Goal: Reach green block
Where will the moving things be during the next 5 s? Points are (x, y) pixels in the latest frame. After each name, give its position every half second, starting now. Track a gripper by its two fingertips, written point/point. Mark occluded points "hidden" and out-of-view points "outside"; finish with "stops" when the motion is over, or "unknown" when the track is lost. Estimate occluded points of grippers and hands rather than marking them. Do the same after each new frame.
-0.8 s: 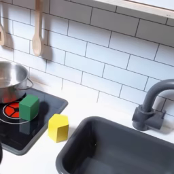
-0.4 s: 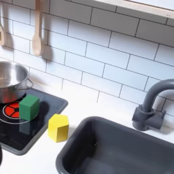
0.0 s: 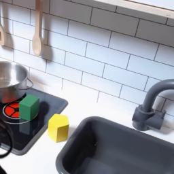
gripper: outside outside outside/(6, 148) outside/(16, 129) outside/(20, 111) outside/(20, 99) outside/(24, 96) (5, 88)/(28, 94) (12, 90)/(34, 97) (16, 92)/(38, 98) (17, 95)/(38, 101)

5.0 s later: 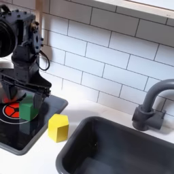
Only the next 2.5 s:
gripper: (17, 95)/(38, 101) (18, 96)/(39, 102) (19, 97)/(40, 103) (20, 99)/(40, 105) (21, 103)/(41, 109) (22, 107)/(41, 113)

